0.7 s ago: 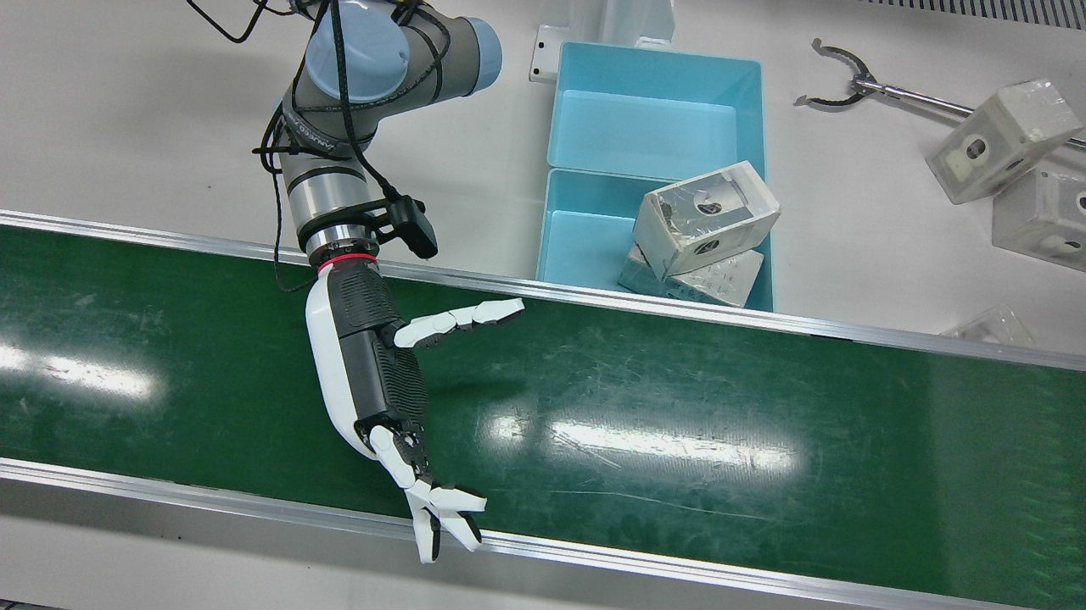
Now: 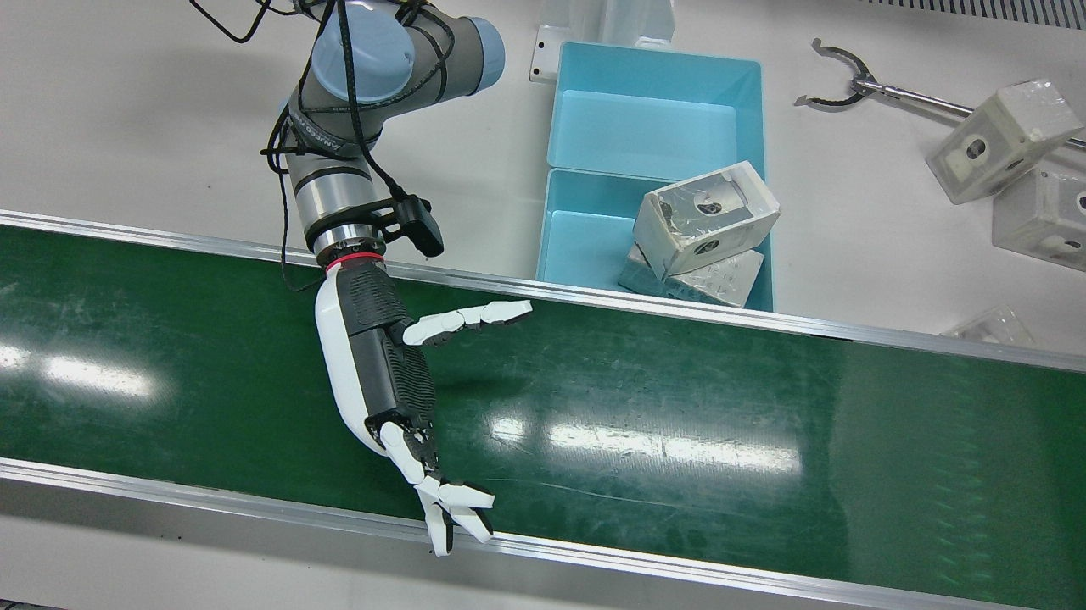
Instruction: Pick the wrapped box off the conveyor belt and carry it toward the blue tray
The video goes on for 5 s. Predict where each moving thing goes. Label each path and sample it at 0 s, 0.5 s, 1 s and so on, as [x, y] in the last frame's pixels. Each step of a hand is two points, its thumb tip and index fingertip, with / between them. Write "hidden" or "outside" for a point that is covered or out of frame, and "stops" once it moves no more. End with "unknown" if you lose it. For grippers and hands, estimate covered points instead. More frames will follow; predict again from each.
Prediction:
plastic-wrapped white box: [1049, 217] [1060, 223] [1072, 230] [1079, 234] hidden hidden hidden [1019, 462] [964, 450] [903, 438] [821, 427]
white five-fingered robot hand: [529, 307]/[494, 500] [532, 305]/[496, 498] [535, 303]/[499, 496] [537, 301]/[502, 494] [539, 300]/[505, 492] [540, 300]/[506, 491] [540, 301]/[506, 490] [540, 303]/[507, 488] [542, 311]/[512, 482] [542, 314]/[517, 474] [540, 302]/[524, 463]

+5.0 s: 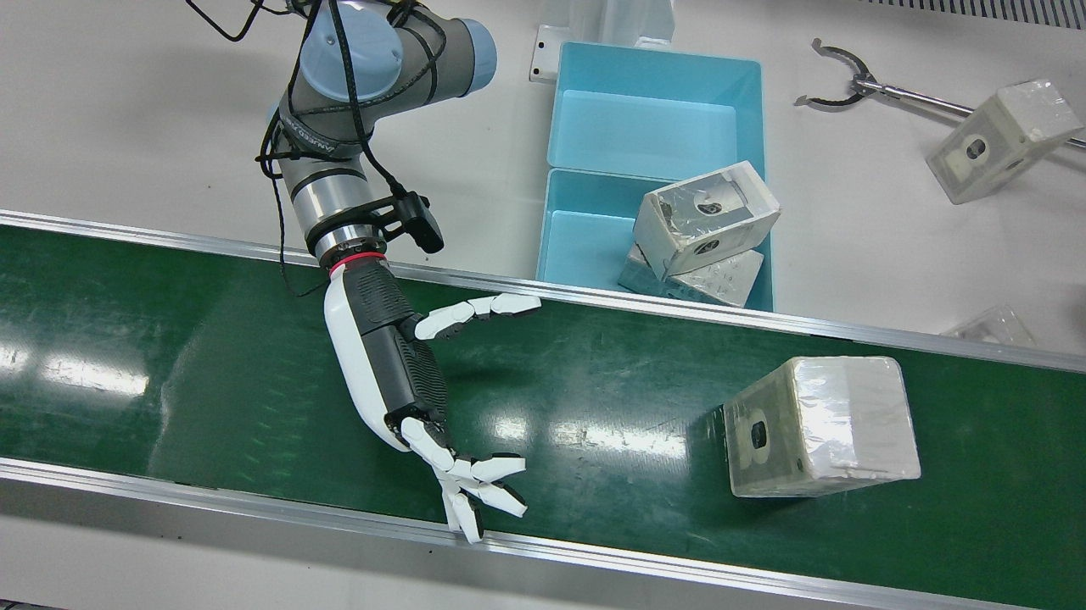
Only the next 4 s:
plastic-wrapped white box: [821, 427] [743, 416] [669, 405] [614, 395] [559, 385] [572, 317] [602, 233] [632, 150] [595, 134]
white five-fingered robot hand: [540, 302]/[524, 463] [549, 309]/[533, 474] [556, 315]/[542, 480] [551, 315]/[556, 466] [546, 315]/[569, 452] [558, 256]/[592, 384] [575, 182]/[618, 304] [592, 108]/[643, 223] [551, 82]/[623, 203]

